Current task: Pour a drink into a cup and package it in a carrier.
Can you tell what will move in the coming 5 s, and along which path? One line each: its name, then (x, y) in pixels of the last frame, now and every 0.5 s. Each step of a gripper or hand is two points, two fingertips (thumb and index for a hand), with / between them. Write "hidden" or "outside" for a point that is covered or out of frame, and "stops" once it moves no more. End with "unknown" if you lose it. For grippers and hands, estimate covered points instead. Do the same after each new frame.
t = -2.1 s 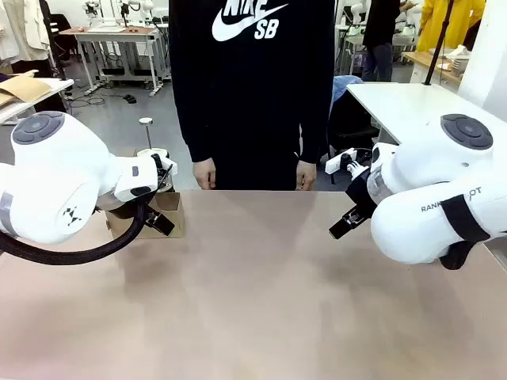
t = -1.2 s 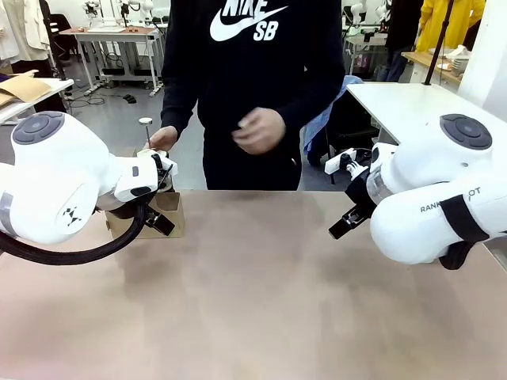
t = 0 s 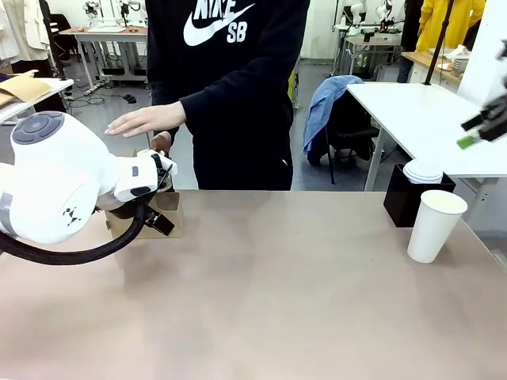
glass French press: (157, 172) (157, 172) (157, 172) (157, 172) (157, 172) (160, 170) (171, 157) (177, 123) (179, 107) (189, 107) (203, 106)
tall white paper cup: (435, 226) (435, 226) (435, 226) (435, 226) (435, 226) (435, 226) (435, 227) (433, 227) (433, 228) (442, 216) (422, 176)
hand on the left: (154, 147)/(159, 154) (154, 147)/(159, 154) (154, 147)/(159, 155) (154, 148)/(159, 155) (155, 149)/(159, 156) (158, 149)/(161, 156) (172, 137)/(165, 146) (174, 97)/(166, 106) (176, 79)/(167, 89) (186, 78)/(178, 87) (199, 77)/(192, 89)
hand on the right: (119, 127)/(105, 131) (124, 131)/(108, 141) (131, 119)/(108, 143) (131, 122)/(112, 151) (133, 129)/(120, 153) (138, 132)/(133, 154) (160, 118)/(147, 136) (164, 85)/(151, 94) (167, 65)/(155, 71) (179, 62)/(167, 68) (197, 62)/(189, 68)
robot's right gripper: (469, 132)/(464, 147) (475, 177)/(477, 194) (478, 168)/(479, 185) (484, 192)/(491, 213) (459, 205)/(464, 225) (447, 211)/(454, 231) (436, 213)/(445, 234) (419, 218)/(429, 236) (420, 219)/(430, 236) (430, 205)/(438, 223) (431, 156)/(427, 170)

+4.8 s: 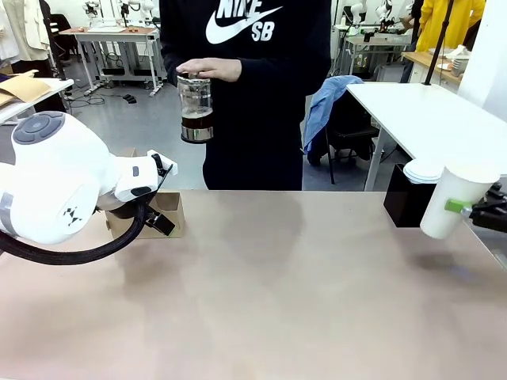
glass French press: (195, 108) (215, 104) (227, 108) (240, 111) (260, 116) (271, 123) (273, 125) (274, 121) (275, 121) (276, 125) (262, 130)
tall white paper cup: (455, 199) (372, 141) (339, 155) (306, 168) (301, 170) stops
hand on the left: (193, 78)/(185, 88) (208, 75)/(202, 89) (220, 77)/(215, 93) (231, 80)/(227, 96) (257, 85)/(250, 101) (283, 94)/(270, 104) (296, 100)/(281, 106) (301, 99)/(285, 103) (299, 98)/(283, 102) (279, 95)/(270, 106) (252, 97)/(247, 115)
hand on the right: (189, 64)/(177, 70) (211, 58)/(208, 66) (224, 61)/(226, 70) (238, 65)/(245, 74) (263, 70)/(274, 81) (290, 82)/(298, 101) (307, 86)/(308, 112) (312, 85)/(312, 112) (314, 82)/(311, 111) (305, 69)/(301, 96) (264, 67)/(262, 89)
robot's right gripper: (444, 180)/(446, 197) (368, 129)/(357, 141) (308, 146)/(293, 157) (298, 162)/(284, 172) stops

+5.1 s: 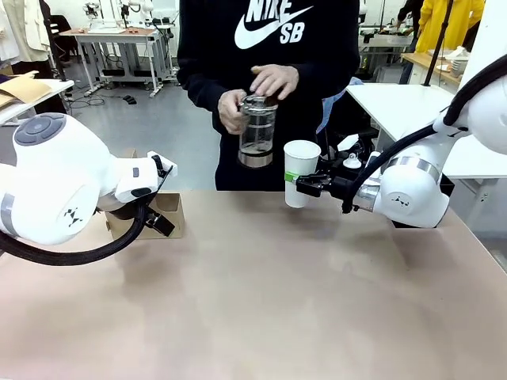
glass French press: (257, 131) (189, 157) (158, 173) stops
white plastic cup lid: hidden hidden hidden hidden hidden hidden (339, 97) (309, 136) (302, 148) stops
hand on the left: (246, 98)/(242, 116) (190, 127)/(183, 138) (161, 148)/(162, 157) (167, 155)/(171, 165) (216, 187)/(211, 195) (249, 181)/(248, 191) (274, 178)/(279, 195) (284, 168)/(288, 194) (275, 170)/(275, 193) (262, 175)/(258, 191) (250, 180)/(241, 190)
hand on the right: (253, 69)/(251, 90) (193, 101)/(178, 123) (162, 131)/(147, 147) (212, 130)/(214, 143) (344, 140)/(353, 151) (399, 145)/(412, 158) (335, 101)/(351, 113) (288, 126)/(298, 142) (293, 137)/(302, 153) (311, 140)/(319, 154) (328, 142)/(337, 155)

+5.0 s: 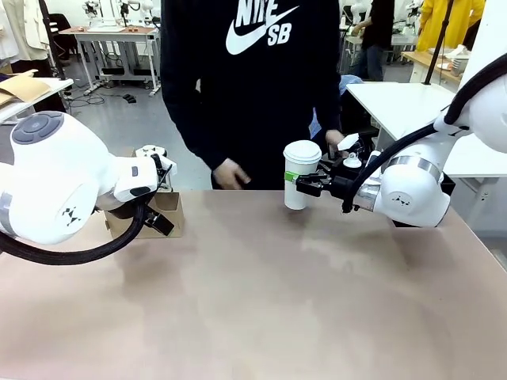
glass French press: (157, 172) (157, 172) (157, 172) (163, 169) (192, 157) (221, 144) (287, 116) (350, 88) (387, 73) hidden hidden
tall white paper cup: (300, 176) (300, 176) (300, 176) (302, 167) (313, 122) (323, 78) (325, 72) stops
white plastic cup lid: (303, 151) (303, 151) (303, 151) (305, 140) (316, 87) (328, 33) (330, 26) stops
hand on the left: (250, 180)/(241, 190) (215, 168)/(211, 177) (181, 156)/(182, 165) (159, 143)/(163, 152) (187, 129)/(188, 141) (215, 116)/(212, 129) (275, 90)/(273, 106) outside outside outside outside
robot's left gripper: (174, 237)/(148, 219) (174, 237)/(148, 219) (174, 237)/(148, 219) (174, 237)/(148, 219) (174, 237)/(148, 219) (174, 237)/(148, 219) (174, 237)/(148, 219) (174, 237)/(148, 219) (171, 231)/(145, 213) (144, 185)/(113, 171) (144, 155)/(111, 149)
robot's right gripper: (299, 164)/(285, 174) (298, 164)/(285, 174) (298, 164)/(285, 174) (300, 161)/(286, 171) (304, 113)/(291, 124) (317, 54)/(305, 62) stops

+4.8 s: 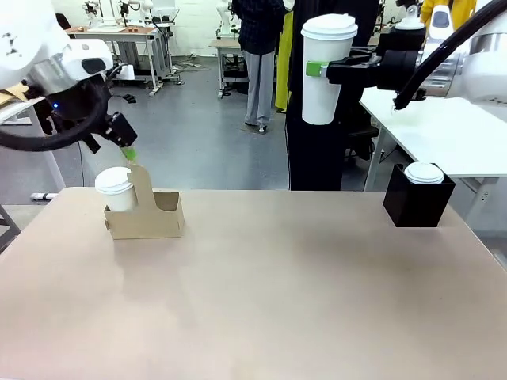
brown cardboard cup carrier: (143, 207) (143, 207) (143, 207) (143, 207) (143, 207) (143, 207) (142, 209) (143, 210) (139, 203) (188, 220) (237, 236)
white lidded paper cup: (120, 198) (120, 198) (120, 198) (120, 198) (120, 198) (120, 198) (120, 196) (120, 198) (114, 190) (164, 206) (213, 223)
hand on the left: outside outside outside (424, 91)/(425, 100) (427, 93)/(428, 103) (401, 103)/(397, 113) (364, 131)/(356, 139) (364, 138)/(356, 144) stops
robot's left gripper: (136, 158)/(102, 150) (153, 155)/(118, 152) (154, 154)/(119, 151) (158, 159)/(123, 157) (153, 163)/(129, 162) (148, 166)/(134, 165) (141, 168)/(140, 168) (141, 168)/(141, 168) (139, 158)/(138, 158) (193, 166)/(192, 166) (255, 193)/(254, 193)

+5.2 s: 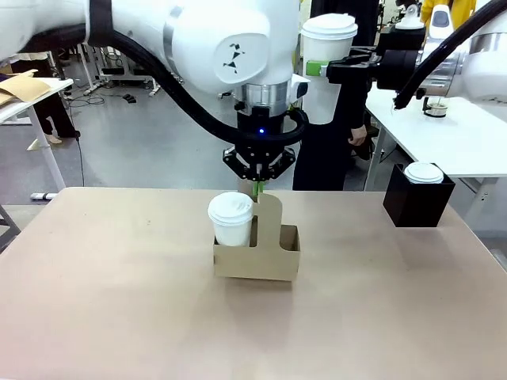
tall white paper cup: (325, 72) (325, 72) (325, 72) (325, 79) (324, 87) (324, 94) (315, 139) (311, 154) (299, 172) (289, 194) (288, 202)
white plastic cup lid: (330, 26) (330, 26) (330, 26) (329, 35) (328, 43) (327, 51) (318, 103) (314, 120) (302, 139) (293, 161) (292, 169)
hand on the left: (363, 138)/(354, 145) (358, 138)/(349, 144) (354, 135)/(345, 142) (329, 130)/(322, 137) (304, 125)/(299, 132) (280, 120)/(276, 127) (283, 131)/(278, 136) (242, 130)/(241, 135) (241, 130)/(239, 135) (241, 135)/(239, 140) (239, 139)/(237, 144)
hand on the right: outside outside outside outside outside (342, 118)/(344, 123) outside (308, 115)/(312, 121) (306, 130)/(310, 136) (311, 144)/(313, 150) (316, 146)/(316, 151)
robot's left gripper: (266, 195)/(265, 195) (271, 203)/(270, 203) (269, 208)/(268, 208) (269, 207)/(268, 207) (285, 196)/(249, 196) (270, 164)/(236, 164) (191, 156)/(156, 144) (165, 172)/(133, 159) (157, 178)/(126, 165) (143, 199)/(116, 186) (146, 200)/(118, 187)
robot's right gripper: (318, 56)/(306, 65) (318, 56)/(306, 65) (318, 56)/(306, 65) (318, 56)/(306, 65) (318, 56)/(306, 65) (315, 86)/(307, 95) (303, 126)/(303, 140) (298, 140)/(300, 155) (288, 153)/(293, 169) (271, 178)/(281, 198) (271, 197)/(284, 217)

